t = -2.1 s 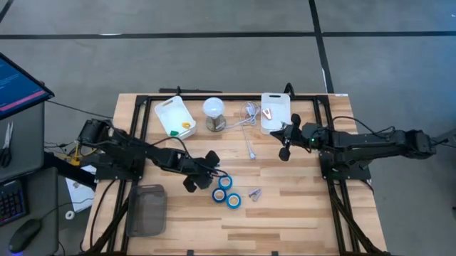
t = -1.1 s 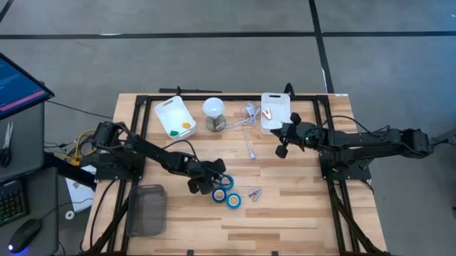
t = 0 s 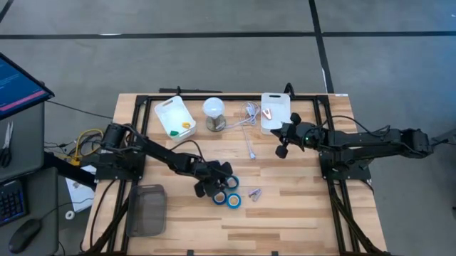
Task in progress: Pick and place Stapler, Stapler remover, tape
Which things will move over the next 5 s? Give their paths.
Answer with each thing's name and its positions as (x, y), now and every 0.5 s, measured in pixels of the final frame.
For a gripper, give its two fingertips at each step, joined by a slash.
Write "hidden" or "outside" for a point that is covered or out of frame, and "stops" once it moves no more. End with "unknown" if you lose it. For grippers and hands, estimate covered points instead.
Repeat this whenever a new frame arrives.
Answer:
light blue tape roll: (231, 183) (233, 175) (233, 174) (234, 172) (235, 168) (228, 165) (194, 167) hidden hidden hidden hidden
robot's left gripper: (227, 186)/(223, 188) (231, 179)/(228, 183) (232, 178)/(229, 181) (232, 174)/(229, 178) (233, 176)/(231, 179) (234, 166)/(234, 167) (198, 165)/(198, 166) (167, 202)/(167, 202) (154, 206)/(155, 207) (156, 205)/(157, 207) (152, 206)/(155, 211)

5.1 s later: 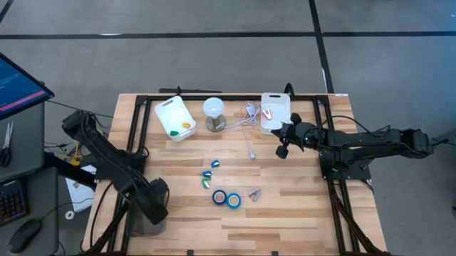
small blue stapler: (215, 164) (215, 164) (215, 164) (215, 164) (215, 164) (215, 164) (215, 164) (215, 164) (215, 164) hidden (211, 141)
robot's left gripper: (153, 206)/(156, 210) (169, 176)/(169, 177) (184, 152)/(184, 152) (213, 153)/(213, 156) (214, 156)/(216, 164) (213, 158)/(216, 166) (213, 159)/(215, 167) (214, 159)/(216, 166) (215, 161)/(216, 163) (215, 154)/(216, 156) (214, 144)/(215, 146)

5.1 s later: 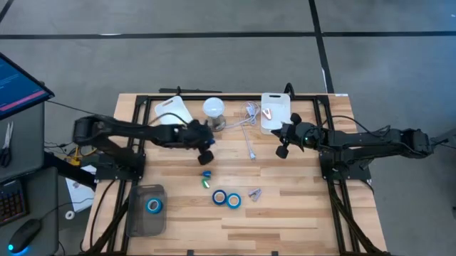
small blue stapler: (211, 141) hidden hidden hidden hidden hidden hidden (174, 124) hidden (174, 124) (174, 124)
robot's left gripper: (212, 141)/(213, 143) (185, 115)/(187, 117) (171, 105)/(173, 106) (171, 117)/(173, 118) (171, 120)/(174, 122) (171, 118)/(176, 121) (173, 116)/(178, 119) (174, 115)/(179, 117) (187, 110)/(191, 113) (206, 145)/(206, 147) (207, 155)/(207, 158)

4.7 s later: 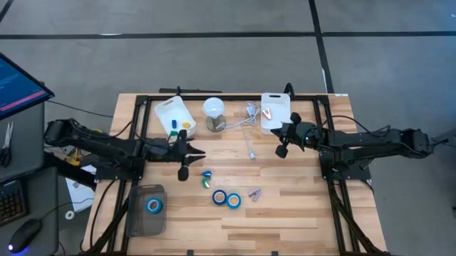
small blue stapler: (207, 174) (207, 174) (207, 174) (207, 174) (207, 174) (207, 173) (206, 170) (199, 146) (186, 124) (177, 123) (177, 124)
robot's left gripper: (206, 153)/(206, 155) (213, 162)/(213, 165) (207, 169)/(207, 172) (207, 168)/(206, 175) (205, 170)/(205, 177) (207, 170)/(207, 176) (207, 171)/(207, 173) (201, 148)/(202, 151) (186, 119)/(188, 121) (176, 121)/(177, 123) (174, 119)/(176, 121)

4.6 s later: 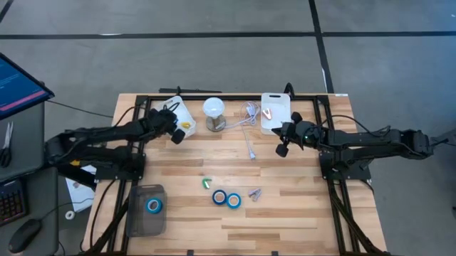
robot's left gripper: (174, 121)/(176, 123) (174, 119)/(176, 121) (174, 118)/(178, 121) (176, 116)/(180, 119) (188, 120)/(191, 123) (196, 121)/(199, 126) (207, 150)/(208, 156) (208, 168)/(208, 174) (207, 176)/(207, 181) (208, 177)/(208, 183) (210, 179)/(210, 183)

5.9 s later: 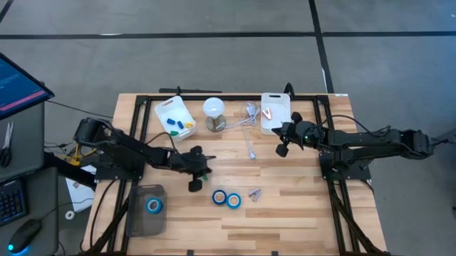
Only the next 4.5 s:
green staple remover: (205, 176) hidden hidden hidden (169, 127) (170, 128) hidden (170, 128) stops
robot's left gripper: (212, 172)/(212, 172) (208, 146)/(208, 146) (194, 113)/(194, 113) (179, 107)/(179, 107) (169, 111)/(169, 111) (178, 110)/(180, 111) (202, 135)/(202, 135) (209, 146)/(209, 146) (215, 170)/(215, 170) (217, 189)/(217, 190)

